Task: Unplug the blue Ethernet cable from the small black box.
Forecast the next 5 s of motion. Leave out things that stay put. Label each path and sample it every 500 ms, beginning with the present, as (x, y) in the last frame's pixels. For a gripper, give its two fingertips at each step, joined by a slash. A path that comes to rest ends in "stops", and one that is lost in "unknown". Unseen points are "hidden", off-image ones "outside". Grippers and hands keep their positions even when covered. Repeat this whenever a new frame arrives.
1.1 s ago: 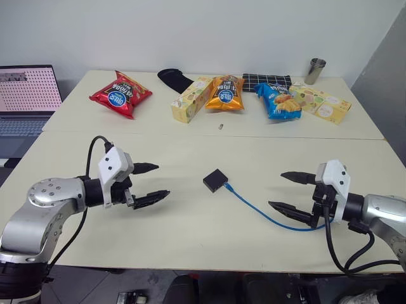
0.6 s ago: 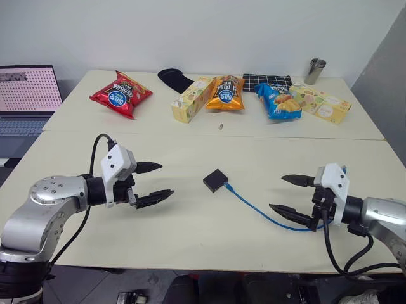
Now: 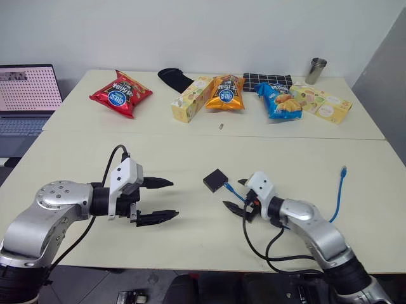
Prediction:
small black box: (215, 181) (215, 181) (210, 182) (200, 184) (200, 184) (203, 186) (207, 191) (207, 191) (207, 192) (203, 191) (193, 190)
blue Ethernet cable: (299, 229) (300, 228) (297, 219) (289, 204) (289, 204) (291, 206) (296, 209) (296, 209) (296, 210) (299, 211) (306, 210)
left gripper: (174, 184)/(179, 213) (176, 184)/(182, 212) (185, 180)/(190, 201) (202, 177)/(204, 188) (203, 180)/(205, 186) (206, 182)/(206, 187) (210, 188)/(209, 193) (210, 188)/(209, 193) (210, 188)/(208, 193) (206, 188)/(205, 193) (197, 187)/(196, 192)
right gripper: (237, 181)/(222, 201) (228, 182)/(220, 192) (225, 178)/(223, 182) (215, 172)/(216, 178) (216, 171)/(216, 180) (224, 169)/(221, 190) (222, 178)/(218, 193) (221, 179)/(217, 194) (221, 182)/(218, 192) (226, 179)/(225, 182) (241, 160)/(241, 163)

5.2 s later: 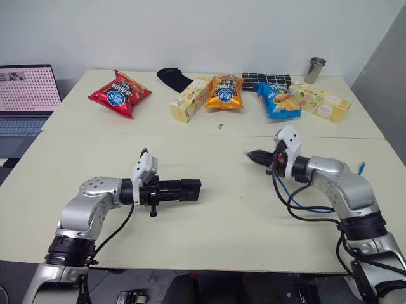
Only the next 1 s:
small black box: (190, 190) (180, 160) (171, 157)
left gripper: (194, 187)/(193, 192) (183, 157)/(185, 161) (166, 157)/(176, 165)
right gripper: (247, 153)/(247, 156) (244, 151)/(237, 167) (239, 154)/(230, 174)

